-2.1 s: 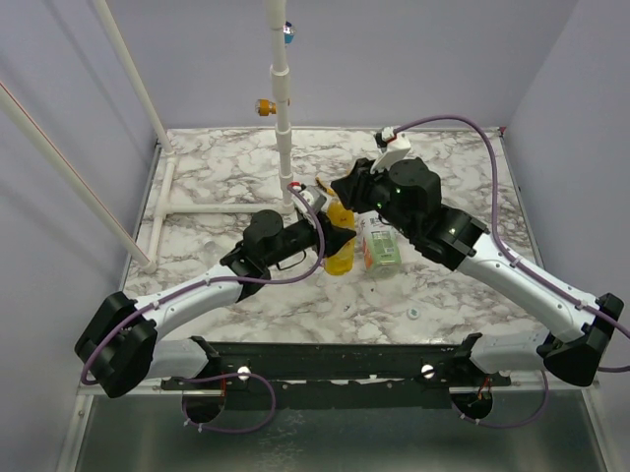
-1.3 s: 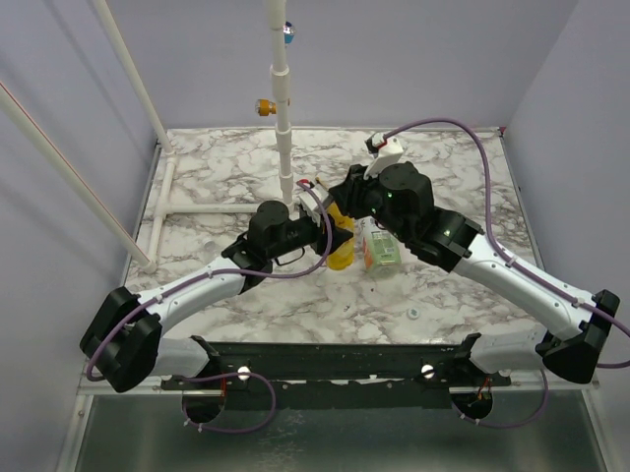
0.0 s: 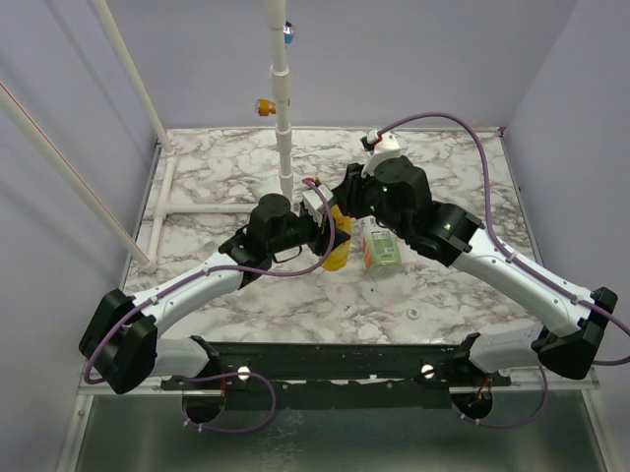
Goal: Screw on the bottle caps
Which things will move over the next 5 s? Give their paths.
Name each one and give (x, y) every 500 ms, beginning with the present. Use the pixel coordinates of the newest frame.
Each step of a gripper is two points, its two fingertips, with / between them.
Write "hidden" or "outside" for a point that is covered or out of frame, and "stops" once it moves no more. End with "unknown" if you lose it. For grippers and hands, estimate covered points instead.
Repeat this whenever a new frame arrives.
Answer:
yellow bottle cap: hidden hidden hidden hidden (336, 184) (336, 188) (336, 195) (337, 198) (339, 202) (338, 203) hidden
robot's left gripper: (341, 223)/(349, 233) (342, 222)/(350, 232) (342, 220)/(350, 230) (342, 217)/(349, 227) (343, 215)/(350, 225) (341, 222)/(348, 232) (341, 230)/(347, 241) (343, 235)/(349, 245) stops
robot's right gripper: (334, 191)/(343, 189) (333, 191)/(345, 188) (330, 195)/(348, 190) (328, 194)/(359, 187) (328, 197)/(361, 185) (327, 206)/(352, 188) (344, 194)/(361, 179) (339, 200)/(349, 187) (338, 203)/(346, 192) (336, 204)/(344, 195) (336, 202)/(340, 196)

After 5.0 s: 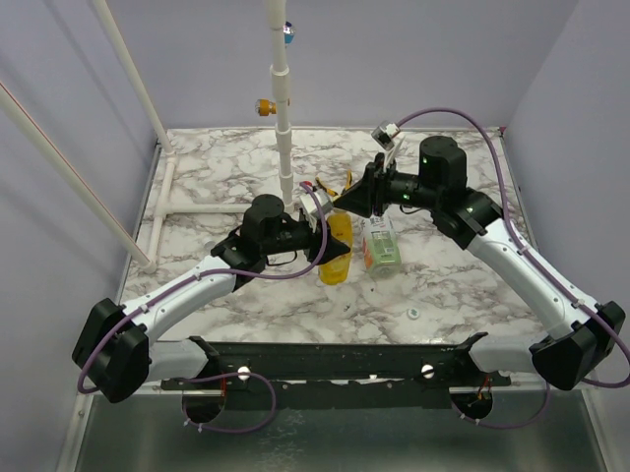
yellow juice bottle: (336, 246) (334, 240) (332, 236) (331, 232) (330, 229) (331, 228) (333, 224) (334, 223) (332, 227) (331, 243) (335, 250)
yellow bottle cap: hidden hidden hidden hidden hidden hidden (336, 180) (336, 179) (333, 184) (332, 199) (335, 204)
robot's left gripper: (344, 237)/(350, 247) (339, 229)/(346, 238) (334, 217)/(344, 225) (335, 217)/(344, 225) (335, 218)/(344, 226) (336, 218)/(345, 226) (337, 214)/(347, 222) (338, 212)/(347, 221) (335, 215)/(344, 224) (338, 235)/(344, 245) (344, 242)/(349, 253)
robot's right gripper: (336, 202)/(340, 196) (332, 196)/(338, 192) (330, 184)/(337, 182) (328, 182)/(336, 180) (328, 183)/(337, 181) (328, 185)/(339, 182) (326, 191)/(345, 186) (328, 195)/(356, 186) (342, 210)/(367, 196) (356, 205)/(364, 188) (346, 206)/(348, 190)

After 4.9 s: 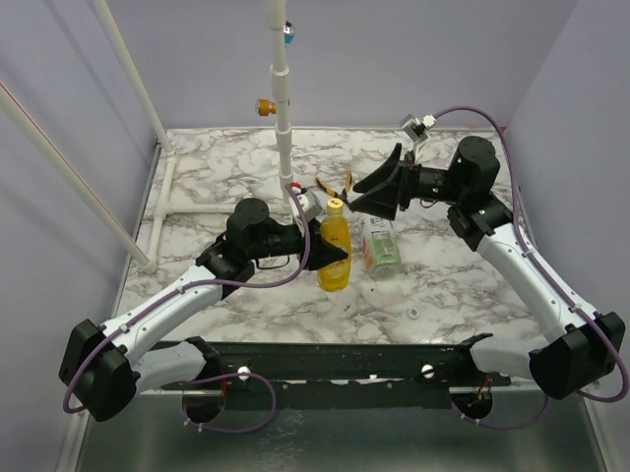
robot's right gripper: (351, 204)/(353, 188) (329, 210)/(333, 197) (318, 206)/(323, 194) (314, 206)/(319, 196) (314, 206)/(320, 196) (316, 206)/(321, 195) (317, 206)/(323, 195) (318, 204)/(326, 193) (320, 200)/(327, 192) (327, 204)/(332, 199) (326, 200)/(332, 196)

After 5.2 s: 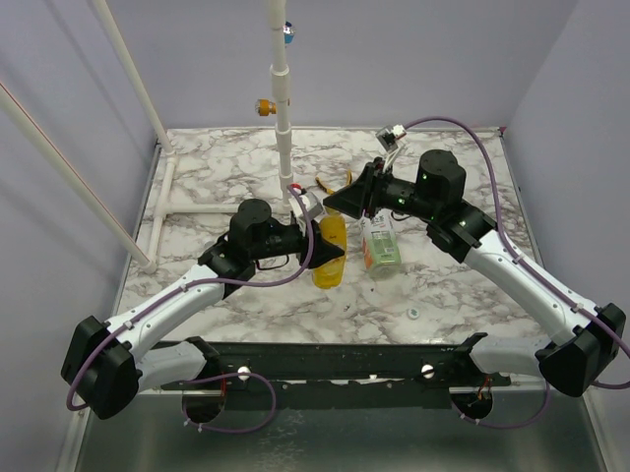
yellow juice bottle: (330, 248) (328, 244) (326, 240) (326, 239) (328, 241) (330, 246) (332, 254) (333, 253) (333, 249) (333, 243) (329, 233)
robot's left gripper: (338, 238)/(343, 248) (336, 234)/(342, 244) (334, 231)/(340, 241) (334, 230)/(340, 241) (335, 230)/(341, 241) (339, 239)/(344, 250) (342, 246)/(346, 257) (343, 244)/(347, 256) (344, 244)/(347, 256) (340, 233)/(346, 243) (333, 219)/(343, 226)
robot's right gripper: (327, 198)/(332, 195) (328, 196)/(334, 193) (328, 189)/(333, 188) (329, 186)/(334, 186) (334, 183)/(340, 182) (335, 187)/(346, 181) (334, 206)/(344, 194) (331, 210)/(341, 198) (332, 209)/(338, 202) (329, 200)/(336, 195) (327, 184)/(337, 183)

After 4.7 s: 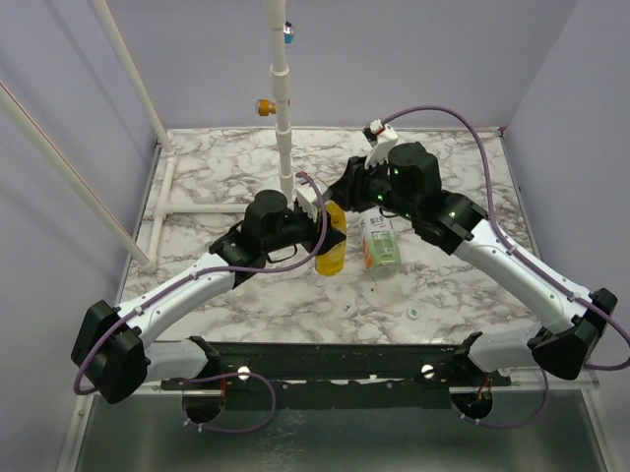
yellow juice bottle: (331, 236) (328, 230) (328, 225) (330, 226) (329, 241) (329, 252) stops
yellow bottle cap: hidden hidden (332, 180) (334, 181) (333, 196) (332, 206) (332, 208) (333, 209) hidden hidden hidden
robot's left gripper: (337, 225)/(345, 234) (332, 218)/(343, 225) (332, 213)/(342, 221) (335, 214)/(345, 223) (339, 236)/(345, 246) (338, 245)/(343, 256) (340, 249)/(344, 260) stops
robot's right gripper: (327, 191)/(335, 188) (328, 182)/(338, 182) (324, 179)/(350, 177) (322, 192)/(348, 184) (328, 210)/(349, 191) (343, 214)/(349, 196) (334, 215)/(337, 202) (329, 212)/(332, 203) stops

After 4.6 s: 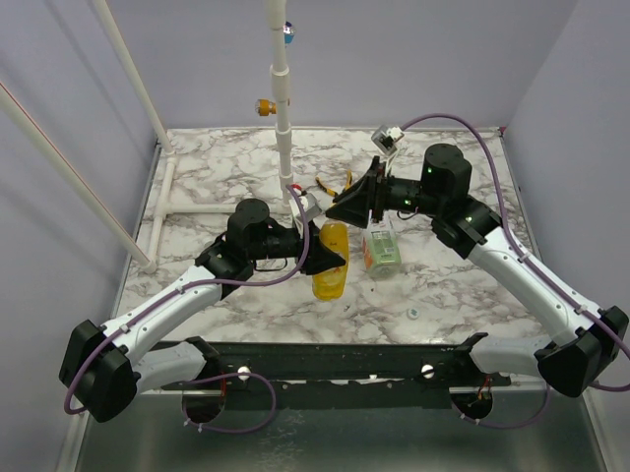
yellow juice bottle: (331, 257) (331, 253) (332, 250) (328, 230) (325, 220) (330, 222) (330, 227) (327, 234) (325, 241) (326, 247) (330, 245)
robot's left gripper: (342, 249)/(346, 260) (342, 248)/(346, 259) (341, 240)/(346, 250) (333, 215)/(342, 223) (329, 204)/(340, 211) (331, 208)/(342, 216) (333, 215)/(343, 223) (334, 223)/(343, 232) (332, 231)/(339, 242) (332, 239)/(339, 251) (338, 236)/(344, 247)
robot's right gripper: (327, 212)/(333, 201) (329, 208)/(333, 201) (329, 201)/(334, 196) (324, 178)/(332, 176) (326, 167)/(336, 167) (324, 174)/(335, 173) (320, 185)/(333, 182) (321, 190)/(332, 187) (318, 202)/(329, 198) (319, 209)/(330, 206) (315, 204)/(332, 198)

